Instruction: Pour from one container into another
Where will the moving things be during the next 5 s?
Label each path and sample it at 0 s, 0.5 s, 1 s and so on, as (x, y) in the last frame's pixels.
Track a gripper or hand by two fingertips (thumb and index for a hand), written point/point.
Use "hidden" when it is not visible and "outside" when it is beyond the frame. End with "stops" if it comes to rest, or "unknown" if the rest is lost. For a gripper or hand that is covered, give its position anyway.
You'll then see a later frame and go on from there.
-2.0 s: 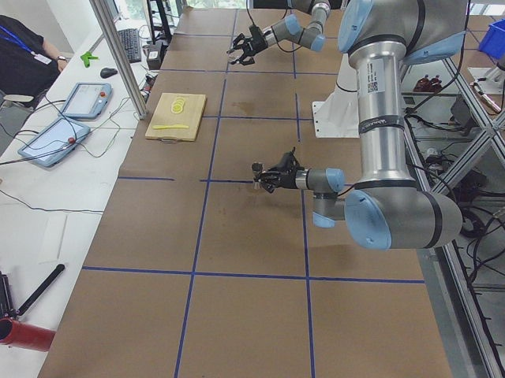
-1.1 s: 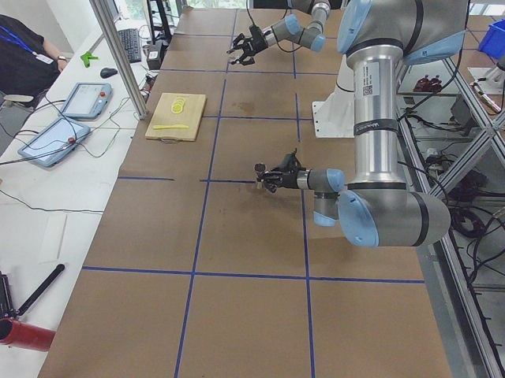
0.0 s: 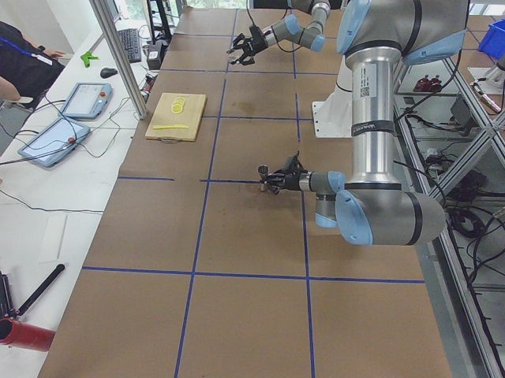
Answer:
robot's left gripper: (260, 181)/(262, 178) (261, 181)/(263, 177) (261, 180)/(263, 177) (261, 181)/(263, 177) (261, 182)/(263, 179) (261, 182)/(263, 178) (260, 185)/(266, 174) (259, 184)/(268, 169) (256, 177)/(265, 162) (255, 169)/(264, 153) (241, 159)/(254, 147)

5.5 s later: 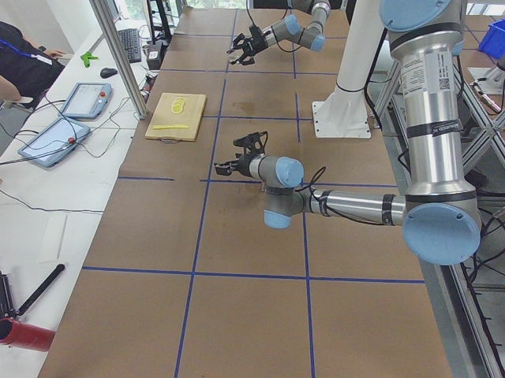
small clear glass: (234, 57) (234, 57) (234, 57) (234, 57) (234, 57) (236, 54) (240, 47) (246, 50) (252, 55) (258, 60) (259, 62)
robot's left gripper: (216, 165)/(235, 156) (191, 189)/(215, 184) (184, 234)/(208, 223) (204, 281)/(221, 258) (230, 299)/(240, 270) (231, 296)/(239, 266) stops
robot's right gripper: (229, 63)/(225, 54) (229, 63)/(225, 54) (229, 63)/(225, 54) (229, 63)/(225, 54) (229, 63)/(225, 54) (230, 60)/(226, 50) (236, 52)/(233, 44) (240, 49)/(238, 43) (248, 56)/(246, 50) (253, 63)/(252, 59) (255, 67)/(253, 62)

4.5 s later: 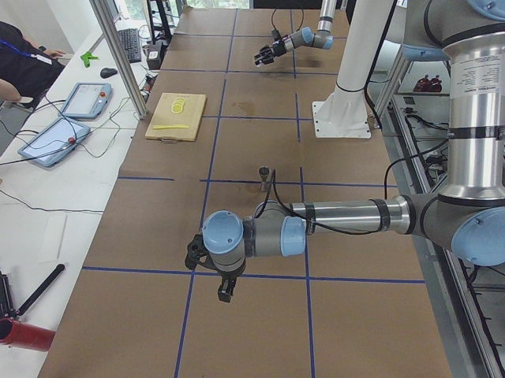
human hand on the right: (58, 57)/(65, 54) (58, 57)/(65, 54) (58, 57)/(65, 54) (58, 57)/(65, 54) (58, 57)/(65, 54) (57, 57)/(65, 54) (55, 57)/(63, 56) (18, 87)/(22, 92) (18, 90)/(21, 96) stops
robot's right gripper: (253, 64)/(252, 59) (255, 67)/(253, 62) (255, 68)/(254, 63) (255, 69)/(253, 64) (257, 70)/(254, 61) (257, 70)/(254, 61) (256, 72)/(254, 63) (256, 74)/(253, 65) (255, 71)/(253, 62) (252, 66)/(249, 57) (245, 62)/(242, 53)

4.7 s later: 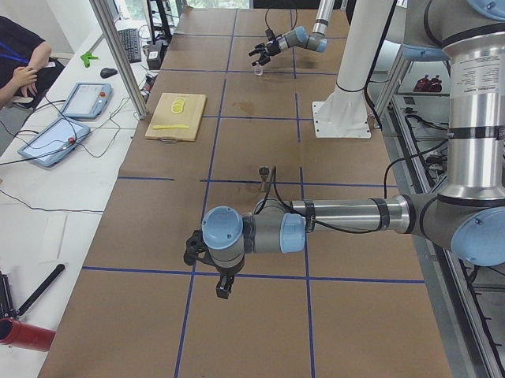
robot's left gripper: (227, 291)/(237, 261) (227, 289)/(236, 259) (226, 288)/(236, 258) (226, 287)/(236, 258) (226, 287)/(236, 258) (226, 288)/(236, 259) (224, 283)/(234, 254) stops
robot's right gripper: (250, 65)/(247, 56) (242, 61)/(239, 52) (237, 54)/(235, 46) (239, 33)/(236, 26) (246, 15)/(243, 9) (251, 7)/(251, 1) (253, 4)/outside stops

